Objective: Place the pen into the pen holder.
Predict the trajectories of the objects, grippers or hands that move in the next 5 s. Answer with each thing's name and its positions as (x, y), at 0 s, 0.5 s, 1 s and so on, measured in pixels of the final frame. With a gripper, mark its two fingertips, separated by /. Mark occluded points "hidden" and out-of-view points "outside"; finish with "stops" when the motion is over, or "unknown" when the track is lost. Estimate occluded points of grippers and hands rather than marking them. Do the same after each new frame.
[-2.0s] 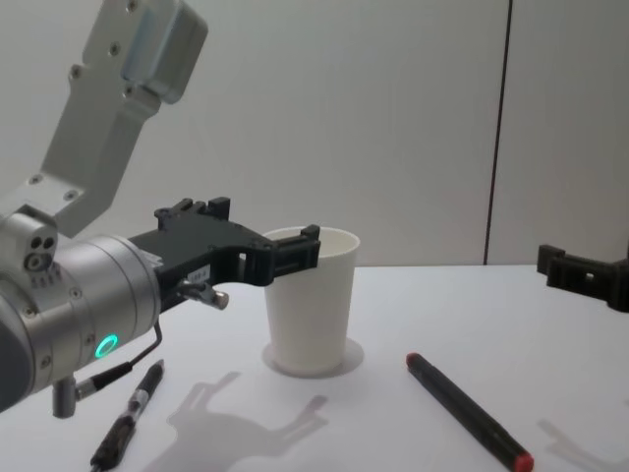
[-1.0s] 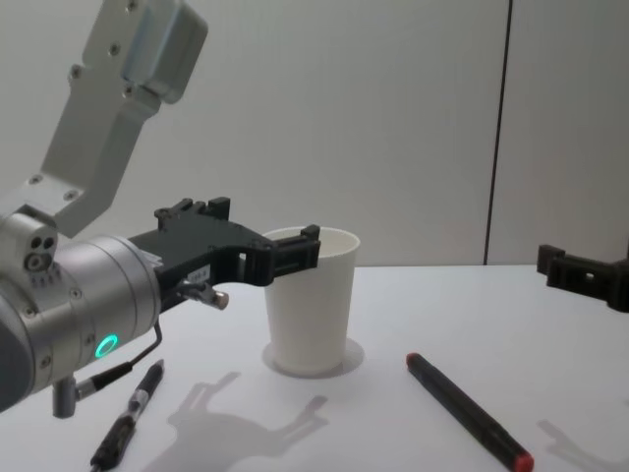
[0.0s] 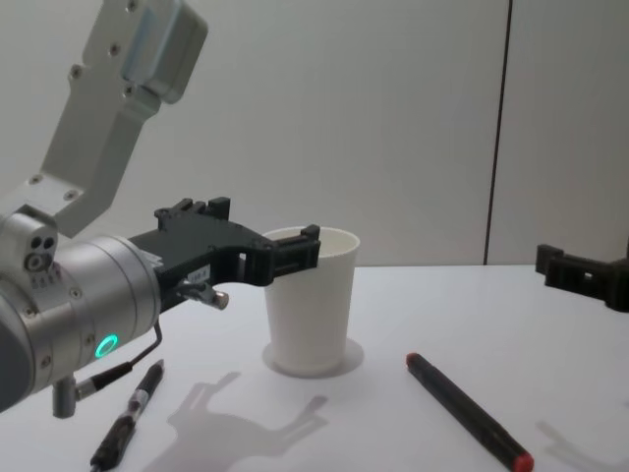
black marker with red ends: (469, 413) (469, 413) (469, 413) (469, 413) (469, 413) (469, 413) (469, 413) (471, 415) (477, 413) (488, 389) (489, 344)
right gripper: (544, 258)/(627, 252) (510, 283)/(602, 278) (477, 309)/(575, 304) (440, 343)/(536, 337) (424, 364)/(516, 355) (423, 380)/(509, 367) (421, 394)/(495, 381) (430, 406)/(473, 394) (441, 402)/(467, 394) (460, 375)/(478, 368) (460, 329)/(478, 322)

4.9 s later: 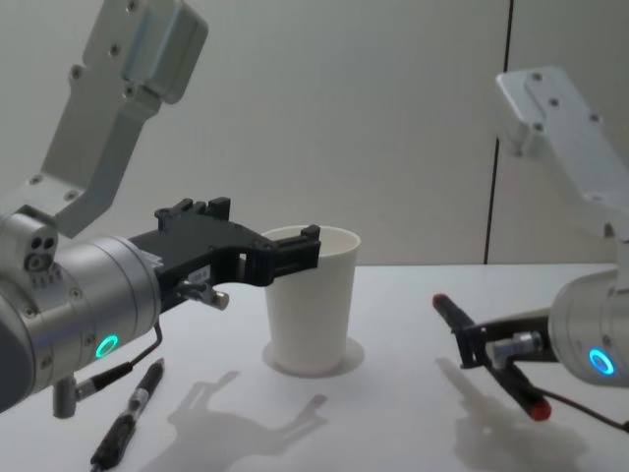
black marker with red ends: (490, 356) (486, 295) (469, 225) (434, 150) (385, 108) (341, 105) (333, 171) (324, 236) (318, 288) stops
right gripper: (460, 341)/(478, 334) (460, 282)/(481, 273) (449, 216)/(473, 204) (418, 144)/(442, 129) (373, 104)/(396, 89) (328, 95)/(353, 78) (302, 112)/(341, 89) (276, 128)/(329, 100) (259, 138)/(326, 106) (280, 121)/(359, 88) (318, 115)/(407, 83)

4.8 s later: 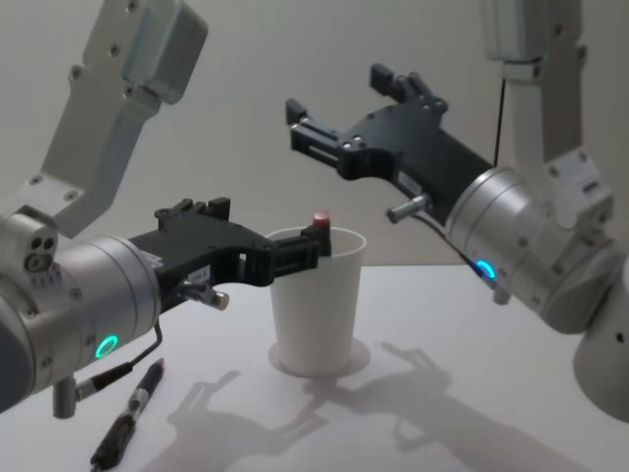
left gripper: (221, 206)/(312, 235) (221, 206)/(312, 235) (221, 206)/(312, 235) (221, 206)/(312, 235) (221, 206)/(312, 235) (216, 211)/(307, 239) (190, 235)/(281, 260) (150, 282)/(240, 301) (112, 334)/(201, 349) (95, 369)/(186, 386) (90, 387)/(174, 404)
right gripper: (293, 111)/(378, 77) (357, 121)/(451, 92) (421, 130)/(524, 108) (476, 140)/(587, 123) (492, 146)/(606, 130) (500, 148)/(615, 132) stops

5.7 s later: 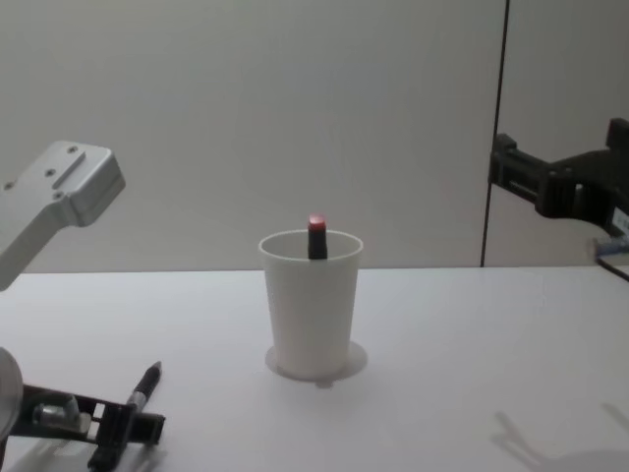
black ballpoint pen: (126, 419) (126, 419) (124, 420) (122, 421) (121, 421) (117, 398) (109, 327) (104, 231) (129, 147) (180, 88) (225, 86)
left gripper: (83, 411)/(156, 429) (106, 416)/(144, 426) (114, 418)/(139, 425) (117, 421)/(134, 427) (117, 422)/(132, 428) (112, 401)/(125, 408) (103, 331)/(115, 338) (98, 236)/(111, 241) (117, 155)/(132, 160) (157, 107)/(176, 114) (200, 101)/(219, 110)

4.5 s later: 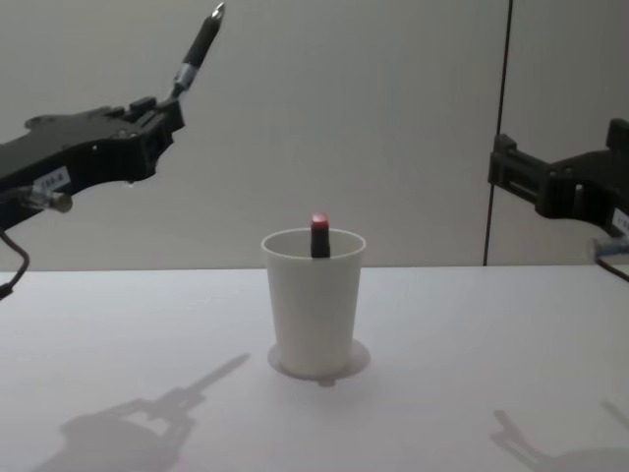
black ballpoint pen: (180, 88) (225, 86) (271, 91) (310, 119) (325, 162) (324, 171) (323, 180) (322, 187) stops
left gripper: (157, 107)/(176, 114) (200, 101)/(219, 110) (241, 105)/(259, 119) (271, 139)/(284, 156) (283, 180)/(289, 202) (282, 188)/(285, 211) (280, 196)/(282, 220) (279, 203)/(279, 227) stops
right gripper: (502, 148)/(617, 133) (502, 148)/(617, 133) (502, 148)/(617, 133) (502, 148)/(617, 133) (489, 147)/(604, 133) (460, 160)/(572, 142) (430, 172)/(539, 151) (404, 187)/(508, 162) (392, 206)/(491, 176) (371, 205)/(465, 173) (355, 183)/(442, 159)

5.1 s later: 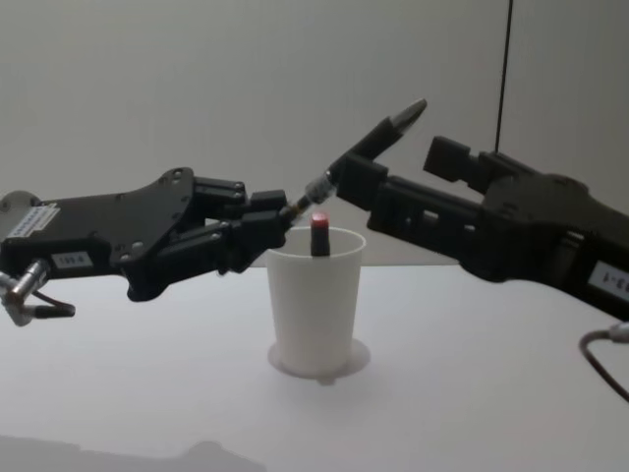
black ballpoint pen: (322, 187) (322, 187) (322, 187) (322, 187) (322, 187) (323, 187) (334, 178) (336, 169) (335, 160) (355, 153) (407, 150)
left gripper: (279, 203)/(279, 227) (279, 203)/(279, 227) (279, 203)/(279, 227) (279, 203)/(279, 227) (279, 203)/(279, 227) (279, 202)/(279, 227) (282, 201)/(278, 232) (288, 192)/(276, 247) (292, 182)/(272, 262) stops
right gripper: (352, 178)/(438, 156) (356, 164)/(438, 150) (350, 155)/(433, 146) (338, 148)/(414, 141) (350, 141)/(393, 135) (363, 136)/(385, 131) (369, 123)/(392, 118) (371, 112)/(393, 107) (371, 101)/(393, 96) (389, 95)/(412, 91) (436, 97)/(458, 92)

